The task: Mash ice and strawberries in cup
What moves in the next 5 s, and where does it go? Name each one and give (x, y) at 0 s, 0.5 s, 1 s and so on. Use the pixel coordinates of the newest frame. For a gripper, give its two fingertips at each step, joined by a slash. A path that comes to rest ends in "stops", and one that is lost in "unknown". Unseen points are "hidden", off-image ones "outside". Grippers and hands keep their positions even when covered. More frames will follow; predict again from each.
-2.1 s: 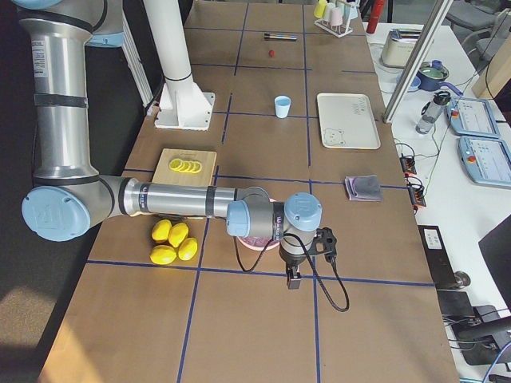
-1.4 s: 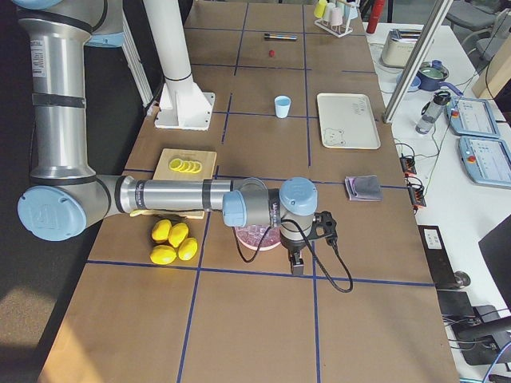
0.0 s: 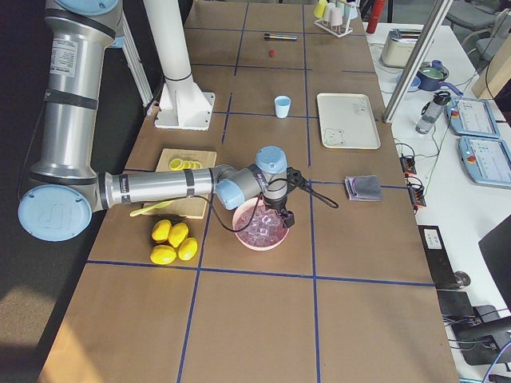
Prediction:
clear ice cube: (276, 221) (276, 221) (276, 221) (277, 216) (278, 207) (285, 178) (287, 148) (284, 117) (282, 101) (282, 101) hidden
robot's right gripper: (269, 210)/(285, 226) (265, 209)/(280, 224) (263, 214)/(277, 227) (266, 218)/(272, 223) (272, 208)/(276, 212) (284, 178)/(287, 183) (289, 141)/(291, 145) (280, 111)/(281, 115) (280, 98)/(281, 101) stops

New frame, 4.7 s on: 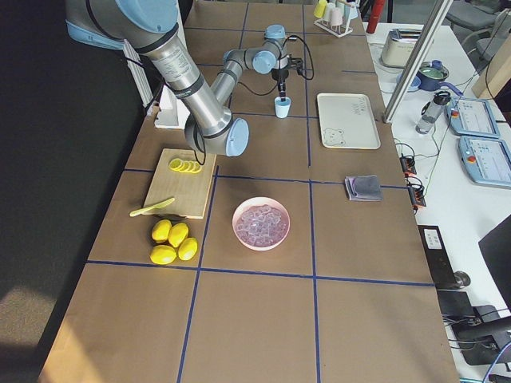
robot's right gripper: (283, 98)/(284, 101) (284, 96)/(284, 99) (282, 92)/(283, 101) (288, 93)/(290, 105) (287, 116)/(293, 130) (277, 155)/(286, 172) (262, 190)/(271, 208) (256, 204)/(264, 223) (254, 212)/(261, 229) (254, 214)/(260, 229) (253, 219)/(256, 226)

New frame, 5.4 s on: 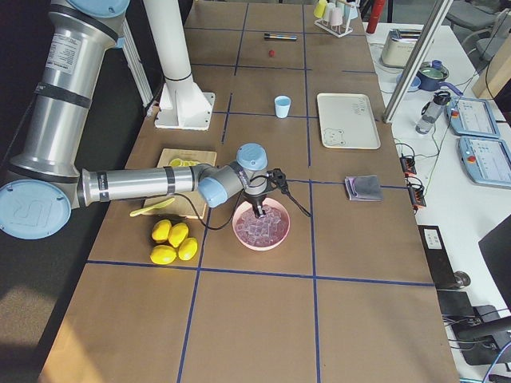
clear ice cube: (260, 215) (274, 178) (288, 141) (297, 110) (290, 99) (284, 87) (282, 93) hidden hidden hidden hidden
robot's right gripper: (256, 211)/(258, 216) (283, 182)/(286, 187) (296, 137)/(298, 142) (296, 108)/(297, 111) (290, 92)/(291, 95) (284, 86)/(284, 89) (282, 93)/(282, 96) (280, 94)/(280, 98) (281, 88)/(282, 99) (293, 95)/(296, 108) (296, 112)/(301, 126)

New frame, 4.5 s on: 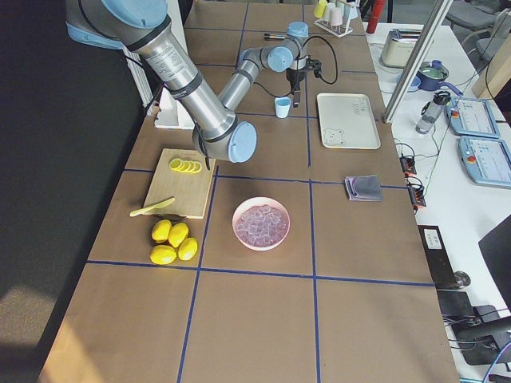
robot's right gripper: (293, 94)/(295, 107) (297, 110)/(301, 125) (291, 138)/(299, 154) (274, 174)/(284, 192) (259, 206)/(267, 226) (258, 212)/(261, 232) (252, 214)/(253, 233) (247, 216)/(249, 234) (245, 218)/(246, 234) (244, 221)/(245, 235) (245, 226)/(245, 231)

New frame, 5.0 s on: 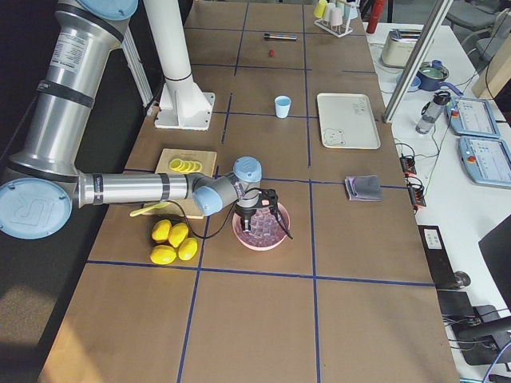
clear ice cube: (247, 231) (251, 218) (255, 204) (270, 174) (287, 141) (286, 124) (285, 106) (284, 89) hidden hidden hidden
robot's right gripper: (245, 226)/(245, 231) (245, 219)/(245, 224) (252, 201)/(253, 206) (271, 178)/(272, 183) (290, 134)/(291, 138) (292, 99)/(292, 103) (291, 81)/(291, 84) (286, 87)/(286, 90) (284, 91)/(284, 94) (285, 87)/(284, 96) (297, 87)/(297, 98)

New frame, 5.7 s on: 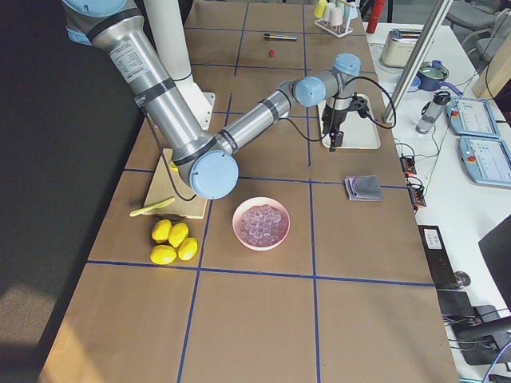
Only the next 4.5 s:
robot's left gripper: outside/(283, 5) outside/(289, 5) (297, 1)/(292, 7) (294, 13)/(290, 20) (286, 31)/(283, 38) (277, 44)/(275, 52) (273, 49)/(271, 56) (272, 53)/(271, 56) (273, 51)/(272, 53) (280, 50)/(279, 52)
robot's right gripper: (325, 136)/(332, 152) (322, 188)/(333, 209) (291, 244)/(300, 272) (267, 254)/(272, 283) (264, 254)/(269, 283) (262, 255)/(267, 284) (260, 254)/(264, 284) (257, 253)/(262, 283) stops

